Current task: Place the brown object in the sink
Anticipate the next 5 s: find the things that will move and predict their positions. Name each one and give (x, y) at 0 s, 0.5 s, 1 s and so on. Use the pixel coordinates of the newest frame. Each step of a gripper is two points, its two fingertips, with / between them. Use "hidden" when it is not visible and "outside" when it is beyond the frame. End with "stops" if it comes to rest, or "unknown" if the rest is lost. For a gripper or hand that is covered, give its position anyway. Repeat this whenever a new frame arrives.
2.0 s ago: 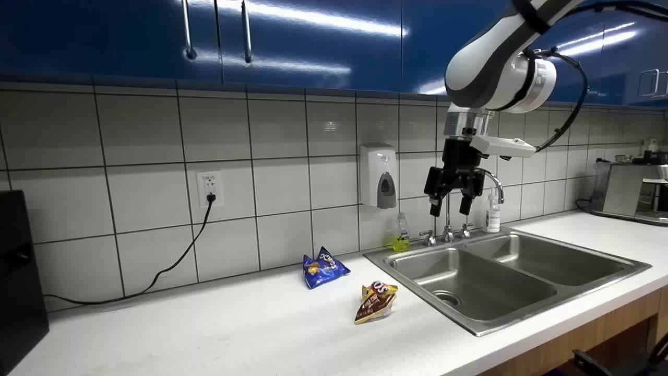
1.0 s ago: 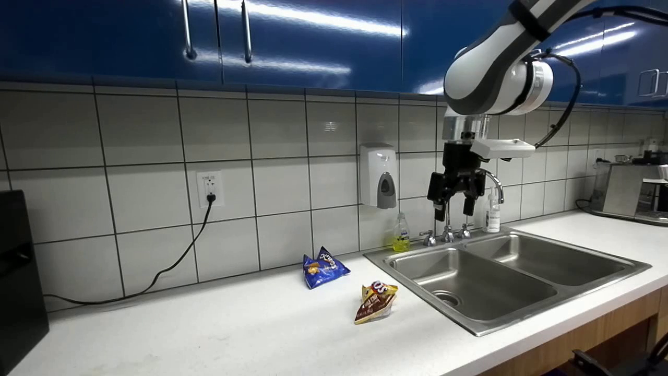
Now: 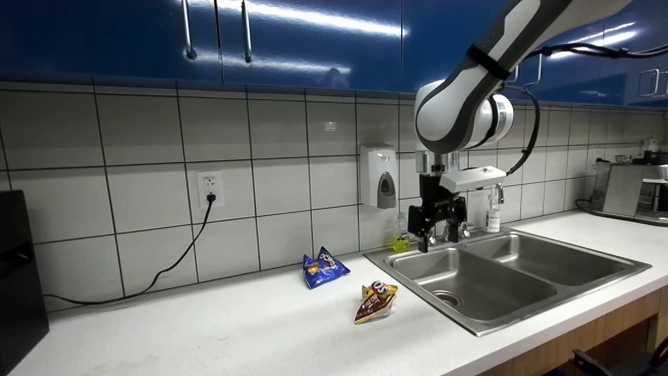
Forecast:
gripper: (451, 241)/(425, 251) (427, 255)/(400, 265) (405, 265)/(377, 274) (397, 279)/(367, 287) (392, 282)/(361, 289) (398, 280)/(367, 285) (396, 282)/(364, 288) (395, 283)/(363, 288) (394, 289)/(364, 294) (385, 293)/(373, 295) (379, 294)/(379, 294)

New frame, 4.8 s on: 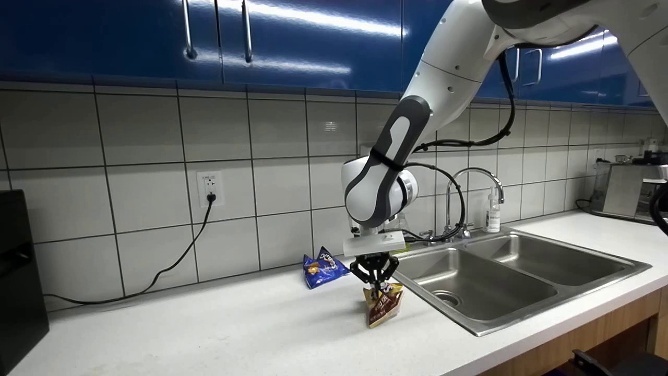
brown snack bag: (382, 304) (377, 292) (372, 279) (379, 258) (406, 250) (437, 246) (459, 259) (473, 277) (480, 294) (484, 306) (482, 306)
gripper: (379, 294)/(379, 294) (378, 294)/(378, 294) (369, 273)/(369, 273) (376, 250)/(376, 250) (402, 243)/(402, 243) (434, 239)/(433, 239) (457, 249)/(456, 249) (470, 271)/(470, 271) (475, 288)/(475, 288) (481, 299)/(478, 298) (486, 295)/(466, 294)

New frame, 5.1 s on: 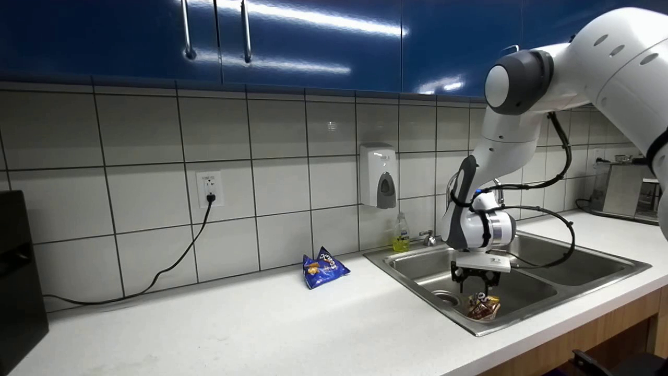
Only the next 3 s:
gripper: (485, 294)/(463, 292) (472, 280)/(446, 280) (469, 276)/(447, 280) (475, 268)/(457, 275) (480, 262)/(461, 268) (489, 256)/(470, 262) (494, 255)/(475, 261)

